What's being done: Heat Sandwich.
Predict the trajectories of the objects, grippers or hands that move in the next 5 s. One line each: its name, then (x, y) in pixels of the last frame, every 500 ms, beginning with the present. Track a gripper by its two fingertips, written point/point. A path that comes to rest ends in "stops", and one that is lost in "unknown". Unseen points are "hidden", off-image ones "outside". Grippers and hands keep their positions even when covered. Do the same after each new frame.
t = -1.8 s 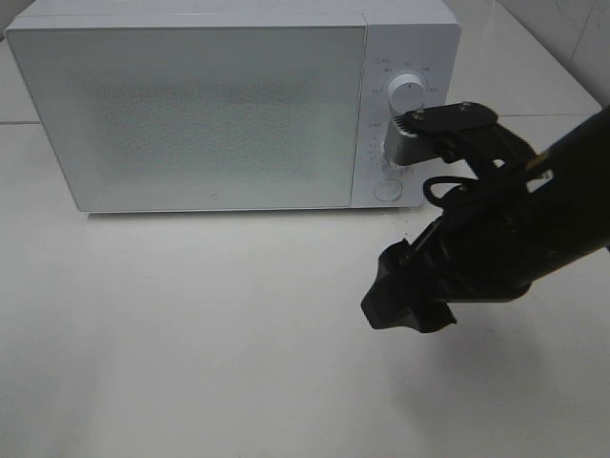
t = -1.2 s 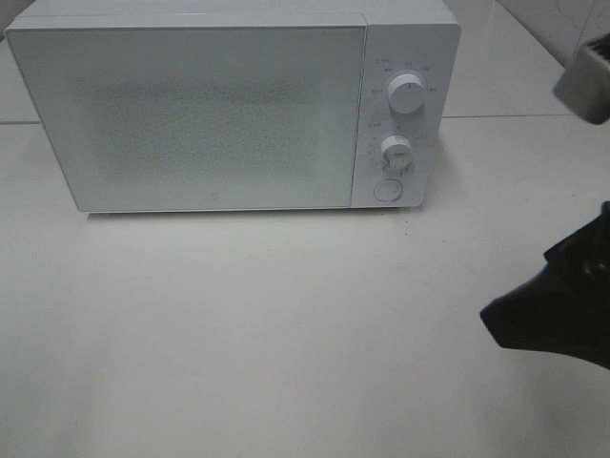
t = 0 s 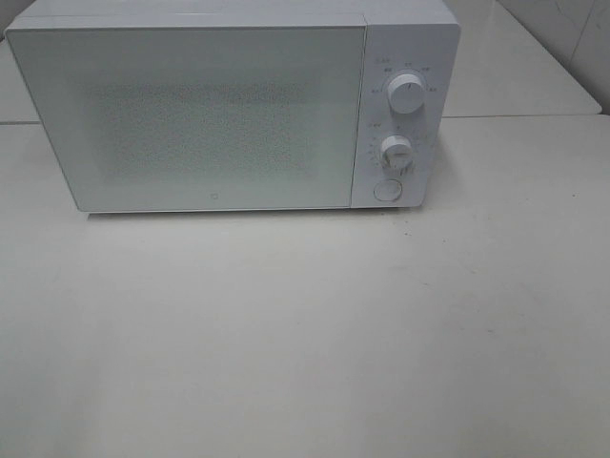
black gripper: outside outside outside outside outside outside outside (563, 144)/(559, 122) (508, 195)/(511, 182) (443, 237)/(449, 230) (424, 248)/(430, 242)

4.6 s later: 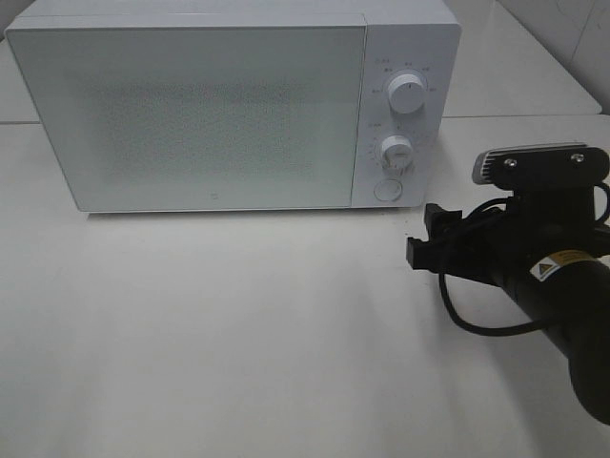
black gripper: (430, 245)/(437, 239) (422, 249)/(429, 243) (430, 232)/(434, 227) (434, 225)/(437, 224) (437, 219)/(440, 220) (434, 214)/(437, 218) (419, 211)/(422, 215) (405, 209)/(408, 213) (394, 208)/(397, 211) (390, 196)/(393, 199) (386, 192)/(389, 196)

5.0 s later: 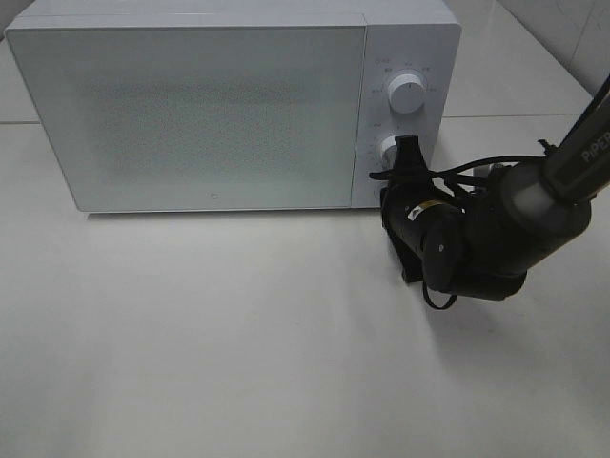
white microwave door: (197, 118) (197, 118) (196, 129) (166, 164) (118, 216) (113, 218) stops
black gripper: (386, 192)/(389, 196) (384, 189)/(387, 193) (383, 188)/(386, 191) (383, 187)/(386, 191) (383, 187)/(386, 191) (378, 189)/(381, 193) (383, 198)/(386, 202) (396, 222)/(399, 225) (398, 248)/(402, 250) (420, 291)/(425, 293) (459, 314)/(462, 312)

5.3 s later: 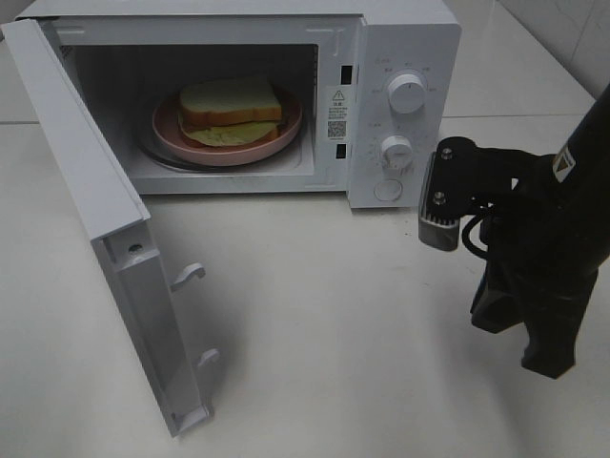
black gripper: (478, 324)/(475, 317) (485, 348)/(482, 341) (492, 361)/(490, 354) (458, 313)/(456, 306) (387, 259)/(385, 252) (330, 227)/(328, 220) (292, 209)/(291, 199) (259, 198)/(258, 181) (255, 188)/(254, 169) (252, 177)/(251, 156) (248, 166)/(247, 143)

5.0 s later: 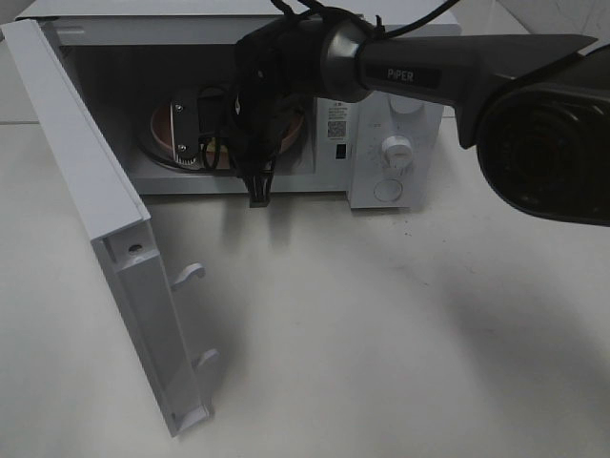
pink plate with sandwich: (227, 123) (228, 124) (228, 125) (225, 132) (219, 140) (229, 147) (260, 163) (319, 191) (384, 222) (452, 251) (530, 258)
black gripper: (248, 166)/(247, 143) (249, 166)/(248, 147) (250, 166)/(250, 150) (255, 167)/(255, 154) (267, 165)/(267, 152) (287, 170)/(287, 158) (322, 189)/(323, 176) (385, 238)/(381, 223) (454, 293)/(444, 276) (523, 343)/(507, 324) (582, 352)/(572, 332)

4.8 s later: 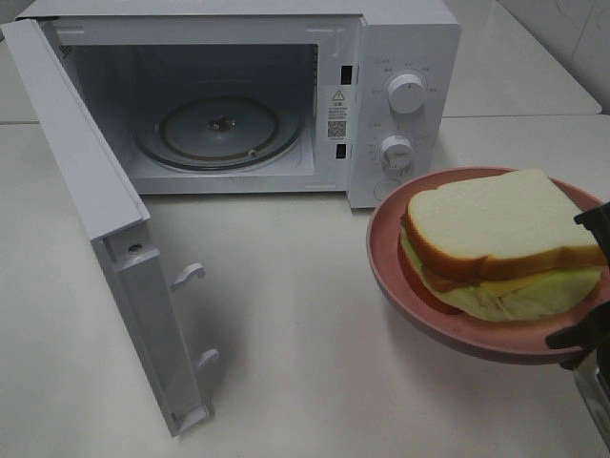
pink plate with sandwich: (499, 264) (576, 249) (606, 205) hidden hidden hidden hidden hidden hidden hidden (608, 307)
black gripper: (564, 363)/(547, 341) (608, 336)/(608, 320) outside outside (608, 286)/(608, 273) (608, 268)/(608, 256) (605, 274)/(606, 261) (600, 295)/(603, 283) (596, 312)/(600, 300) (588, 314)/(599, 298) (566, 305)/(593, 287)

